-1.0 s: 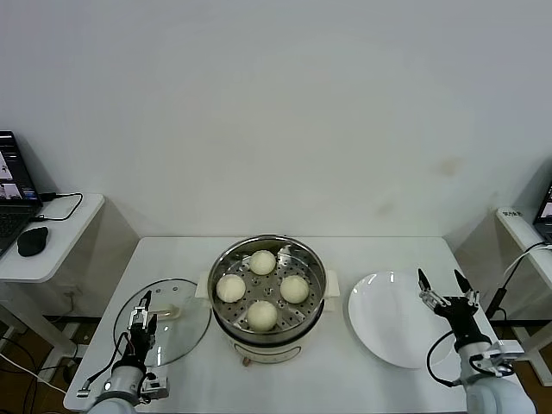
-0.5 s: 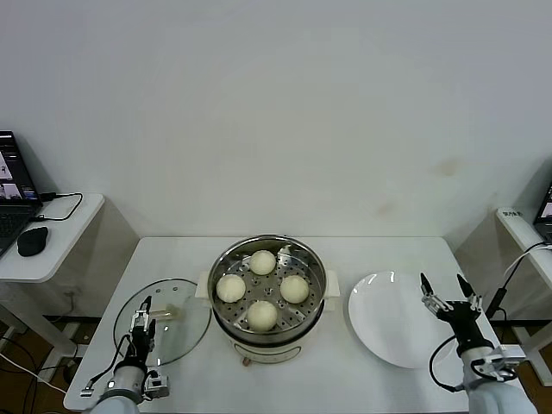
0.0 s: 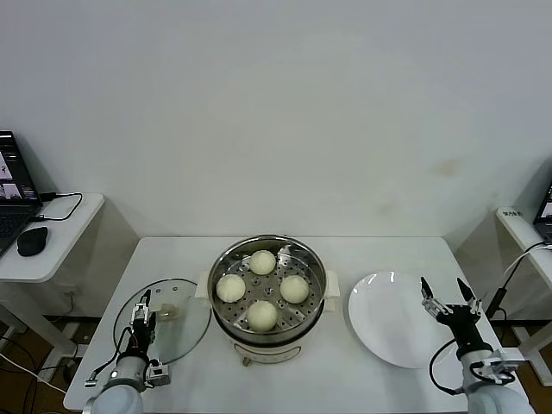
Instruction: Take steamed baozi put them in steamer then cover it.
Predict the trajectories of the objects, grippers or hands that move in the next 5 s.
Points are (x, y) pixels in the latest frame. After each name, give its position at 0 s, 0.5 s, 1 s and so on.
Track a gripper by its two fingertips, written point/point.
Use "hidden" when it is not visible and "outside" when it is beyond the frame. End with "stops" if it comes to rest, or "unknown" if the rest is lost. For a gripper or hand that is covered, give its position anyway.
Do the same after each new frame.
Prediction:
glass lid with cream handle: (162, 322) (162, 322) (162, 322) (162, 322) (159, 321) (153, 321) (135, 317) (105, 288) (147, 273) (205, 271) (242, 273)
robot's left gripper: (151, 291)/(156, 313) (151, 285)/(158, 307) (152, 282)/(160, 301) (150, 284)/(158, 301) (154, 293)/(156, 299) (151, 297)/(152, 298) (129, 292)/(131, 294) (94, 259)/(95, 261) (129, 240)/(131, 242) (192, 237)/(193, 240) (232, 239)/(233, 241)

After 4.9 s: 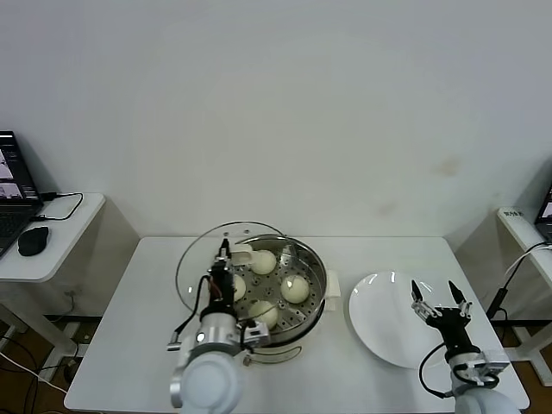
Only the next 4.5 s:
glass lid with cream handle: (236, 272) (267, 277) (267, 281) stops
robot's left gripper: (224, 238)/(225, 240) (258, 242)/(259, 245) (265, 247)/(266, 250) (265, 251)/(266, 253) (265, 253)/(265, 255) (266, 255)/(266, 261) (265, 247)/(268, 268) (257, 241)/(263, 268) (216, 234)/(236, 263) (157, 265)/(194, 284)
robot's right gripper: (454, 284)/(419, 281) (457, 285)/(422, 282) (456, 286)/(421, 283) (456, 288)/(421, 284) (455, 289)/(421, 286) (455, 289)/(420, 286) (453, 288)/(419, 285) (452, 290)/(418, 287) (445, 294)/(411, 291) (436, 303)/(400, 301)

